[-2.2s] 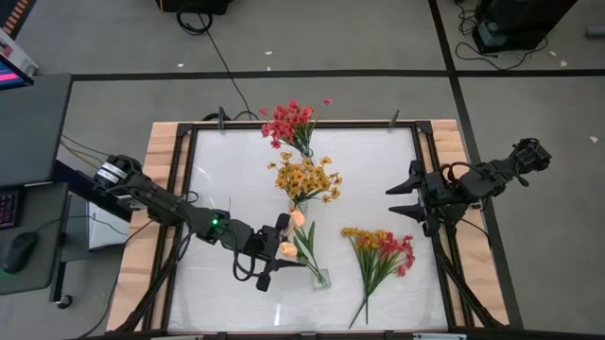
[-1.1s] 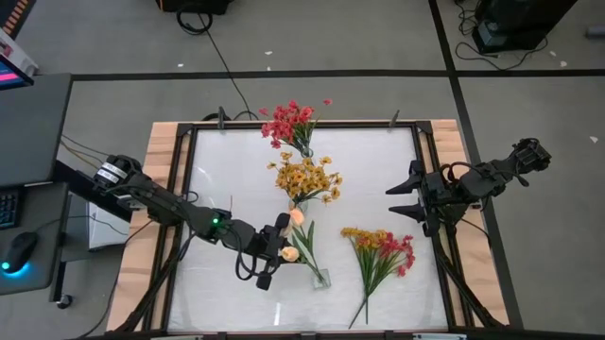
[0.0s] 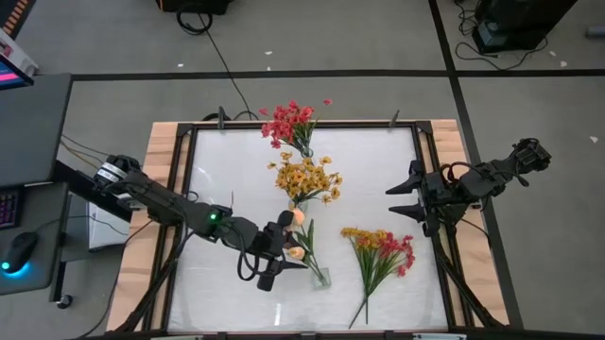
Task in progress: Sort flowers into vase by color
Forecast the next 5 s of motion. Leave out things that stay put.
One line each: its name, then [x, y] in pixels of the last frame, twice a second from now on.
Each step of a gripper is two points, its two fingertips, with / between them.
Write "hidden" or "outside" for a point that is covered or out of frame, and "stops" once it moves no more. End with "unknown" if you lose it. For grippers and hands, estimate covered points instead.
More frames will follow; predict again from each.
robot's left gripper: [310, 255]/[307, 266] [308, 259]/[305, 270] [309, 258]/[304, 273] [308, 256]/[303, 275] [304, 247]/[298, 267] [304, 242]/[298, 263] [286, 225]/[279, 247] [239, 180]/[234, 202] [208, 161]/[204, 182] [223, 182]/[221, 199] [231, 187]/[230, 204]

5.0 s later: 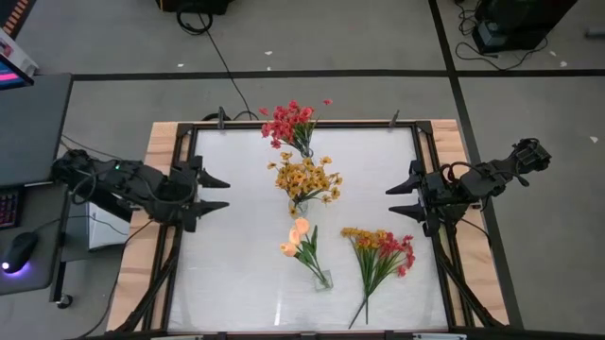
robot's right gripper: [389, 209]/[386, 193] [389, 209]/[386, 194] [389, 209]/[386, 194] [391, 206]/[387, 190] [399, 196]/[393, 181] [399, 213]/[390, 200] [378, 231]/[378, 225] [373, 262]/[378, 261] [379, 288]/[389, 290] [373, 270]/[384, 272] [384, 266]/[395, 268]

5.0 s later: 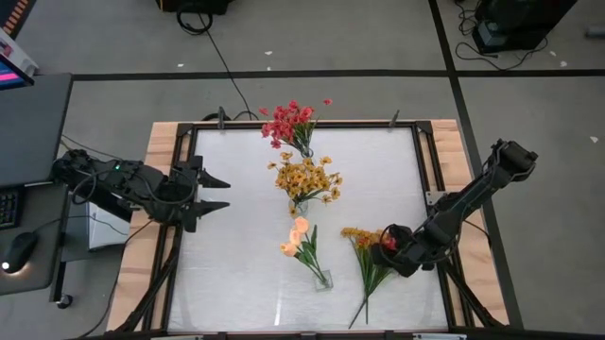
red flower bunch: [388, 262] [387, 262] [383, 263] [386, 264] [387, 257] [389, 244] [390, 232] [390, 208] [400, 179] [413, 164] [427, 152]
robot's right gripper: [384, 266]/[395, 268] [385, 262]/[396, 264] [379, 270]/[390, 271] [390, 270]/[390, 270] [397, 262]/[398, 262] [400, 248]/[401, 248] [396, 236]/[397, 236] [391, 213]/[392, 213] [395, 188]/[395, 188] [420, 150]/[420, 149] [423, 146]/[423, 145]

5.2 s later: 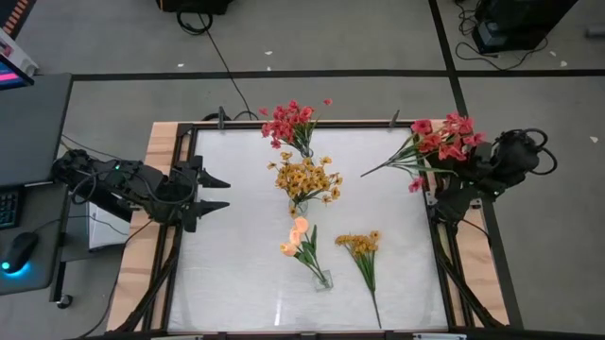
red flower bunch: [432, 147] [421, 147] [410, 146] [398, 143] [374, 127] [365, 118] [360, 116] [355, 115] [350, 114] [345, 114] [340, 117]
robot's right gripper: [419, 148]/[419, 147] [416, 144]/[417, 143] [402, 146]/[403, 145] [384, 145]/[384, 144] [363, 131]/[363, 130] [354, 119]/[354, 118] [360, 112]/[360, 111] [345, 125]/[345, 124] [345, 115]/[345, 114] [340, 114]/[340, 113] [336, 118]/[336, 117]

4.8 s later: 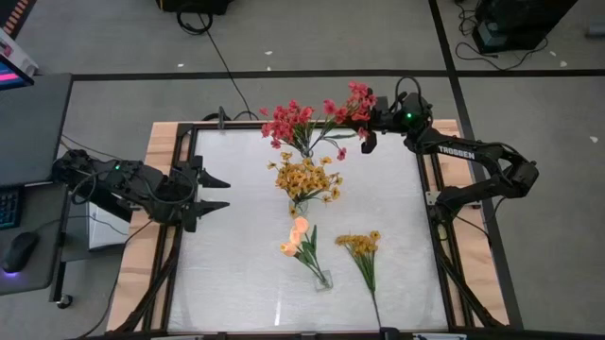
red flower bunch: [341, 116] [338, 118] [335, 123] [331, 128] [327, 133] [326, 134] [325, 135] [327, 137] [329, 139] stops
robot's right gripper: [337, 117]/[337, 116] [336, 118]/[336, 117] [328, 129]/[328, 128] [322, 135]/[322, 134] [321, 135]/[321, 134] [322, 138]/[321, 135] [322, 139]/[321, 135] [322, 142]/[321, 134] [323, 149]/[321, 135] [328, 150]/[325, 136] [335, 144]/[331, 132]

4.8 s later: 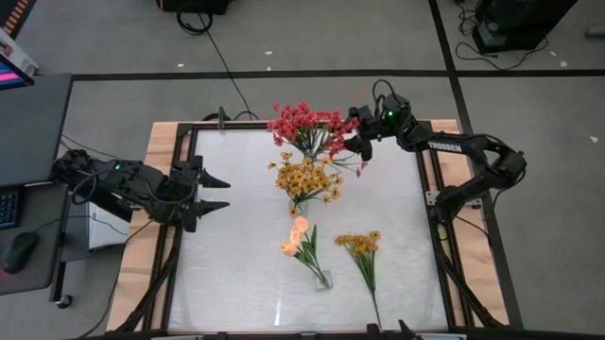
robot's right gripper: [333, 145]/[329, 132] [339, 146]/[335, 134] [349, 140]/[345, 129] [364, 143]/[361, 131] [383, 157]/[377, 145] [385, 182]/[377, 170] [385, 210]/[378, 196] [379, 212]/[380, 200] [376, 232]/[380, 219] [367, 247]/[377, 238] [370, 260]/[383, 255]

